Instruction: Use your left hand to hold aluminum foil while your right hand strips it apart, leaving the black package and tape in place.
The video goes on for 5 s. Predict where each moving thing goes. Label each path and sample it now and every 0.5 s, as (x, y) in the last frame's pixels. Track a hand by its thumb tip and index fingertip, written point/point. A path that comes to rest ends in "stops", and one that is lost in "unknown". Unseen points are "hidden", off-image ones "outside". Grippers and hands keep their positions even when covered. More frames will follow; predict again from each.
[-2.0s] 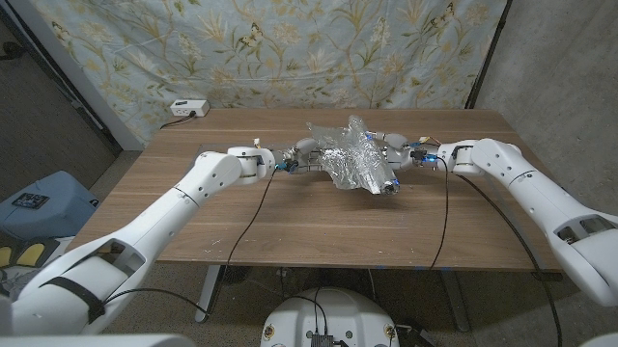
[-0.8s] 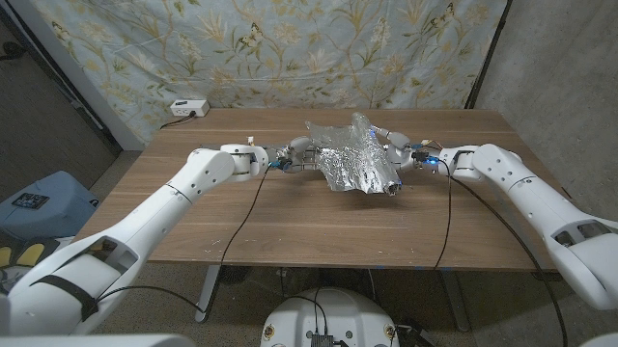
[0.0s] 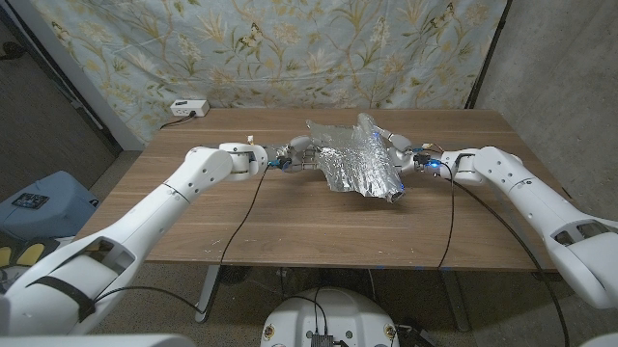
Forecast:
aluminum foil roll: (361, 157) (361, 157) (362, 156) (363, 153) (362, 149) (361, 147) (360, 146) (361, 147) (367, 147) stops
left hand: (318, 148)/(329, 149) (316, 146)/(326, 147) (315, 143)/(325, 145) (314, 139)/(325, 142) (311, 135)/(322, 138) (308, 133)/(319, 137) (305, 132)/(316, 135) (303, 131)/(314, 136) (302, 131)/(311, 136) (304, 128)/(312, 137) (309, 123)/(316, 137)
right hand: (375, 127)/(366, 141) (377, 128)/(368, 142) (378, 131)/(370, 143) (379, 130)/(371, 143) (380, 128)/(372, 142) (382, 125)/(373, 139) (384, 122)/(374, 137) (385, 123)/(376, 138) (389, 124)/(378, 139) stops

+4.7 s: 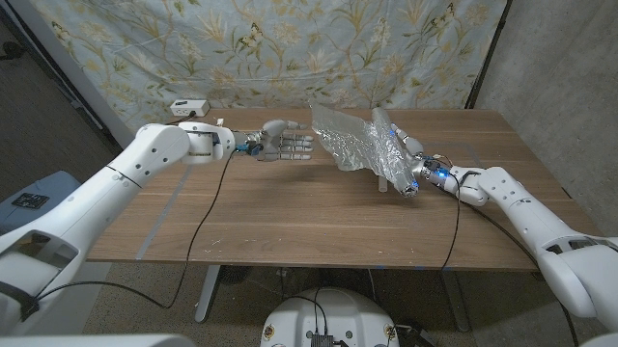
left hand: (306, 126)/(313, 138) (311, 120)/(318, 136) (317, 116)/(324, 135) (323, 118)/(329, 135) (328, 123)/(333, 137) (329, 128)/(335, 137) (328, 130)/(336, 136) (326, 127)/(334, 135) (323, 126)/(331, 134) stops

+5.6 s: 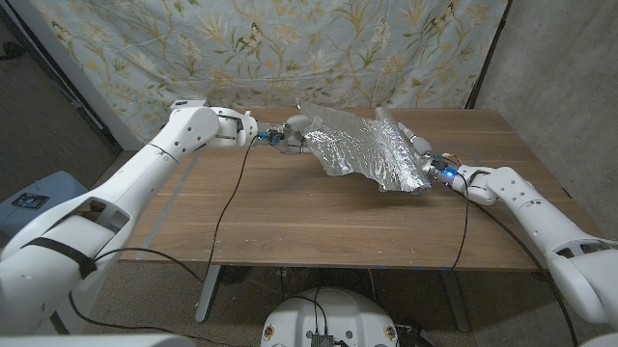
aluminum foil roll: (365, 147) (363, 148) (361, 148) (358, 148) (355, 148) (352, 148) (347, 149) (343, 150) (339, 151) (334, 151) (332, 153)
left hand: (316, 124)/(323, 132) (312, 125)/(320, 133) (308, 125)/(316, 133) (303, 126)/(311, 133) (298, 126)/(305, 134) (292, 127)/(300, 134) (286, 128)/(294, 136) (279, 128)/(287, 136) (272, 129)/(280, 137) (266, 129)/(273, 137) (261, 130)/(268, 138)

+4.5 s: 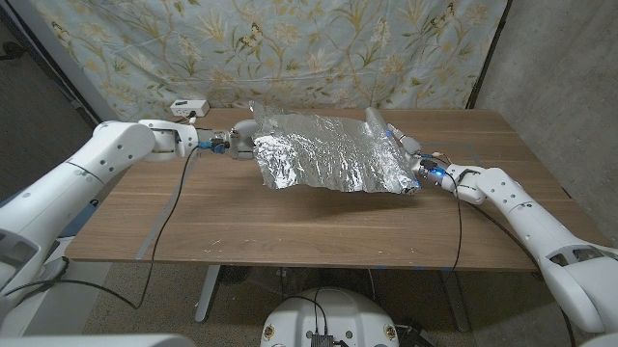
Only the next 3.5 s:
left hand: (266, 129)/(273, 137) (261, 130)/(268, 138) (257, 131)/(265, 138) (255, 131)/(263, 139) stops

